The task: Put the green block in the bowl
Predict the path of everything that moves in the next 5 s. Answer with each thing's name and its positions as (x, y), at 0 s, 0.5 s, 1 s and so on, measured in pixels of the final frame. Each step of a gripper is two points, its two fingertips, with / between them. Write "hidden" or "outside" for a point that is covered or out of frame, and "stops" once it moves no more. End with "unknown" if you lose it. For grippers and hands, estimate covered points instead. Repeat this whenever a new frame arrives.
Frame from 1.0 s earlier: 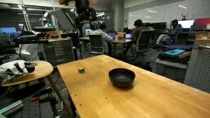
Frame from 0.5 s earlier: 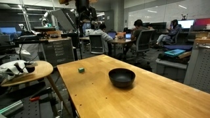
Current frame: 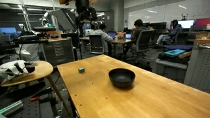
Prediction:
gripper: (93, 29)/(83, 34) (94, 35)/(85, 38) (95, 45)/(88, 47) (92, 52)/(87, 53) (89, 58)/(85, 58) (89, 64)/(84, 62) (87, 65)/(82, 64) (84, 68)/(80, 66) (83, 71)/(80, 70) (83, 71)/(81, 70) (84, 67)/(82, 67)

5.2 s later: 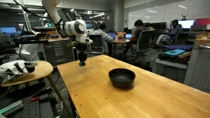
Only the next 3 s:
green block: (82, 64) (88, 60) (100, 59) (108, 65) (116, 70) (122, 75) (124, 78)
gripper: (84, 65)/(82, 65) (90, 61)/(88, 61) (103, 61)/(101, 61) (113, 66)/(111, 66) (121, 73)/(119, 72) (125, 78)/(122, 76) (127, 79)/(122, 75)

